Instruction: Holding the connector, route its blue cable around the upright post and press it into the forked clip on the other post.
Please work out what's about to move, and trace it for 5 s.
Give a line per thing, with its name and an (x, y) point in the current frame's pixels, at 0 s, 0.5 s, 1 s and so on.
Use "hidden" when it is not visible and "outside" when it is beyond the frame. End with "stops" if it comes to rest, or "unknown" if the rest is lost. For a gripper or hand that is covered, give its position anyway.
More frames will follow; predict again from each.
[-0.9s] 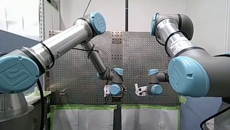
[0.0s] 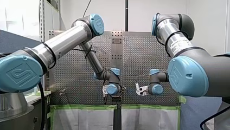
robot's left gripper: (120, 89) (119, 89) (119, 88) (118, 88) (119, 92) (120, 89) (123, 90) (124, 89) (124, 89) (126, 83) (126, 83)

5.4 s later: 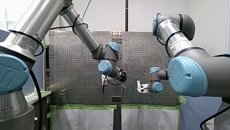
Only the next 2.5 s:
robot's left gripper: (125, 78) (117, 71) (107, 68) (101, 66) (99, 70) (100, 68)
robot's right gripper: (145, 88) (145, 88) (145, 88) (144, 88) (146, 88) (150, 77)

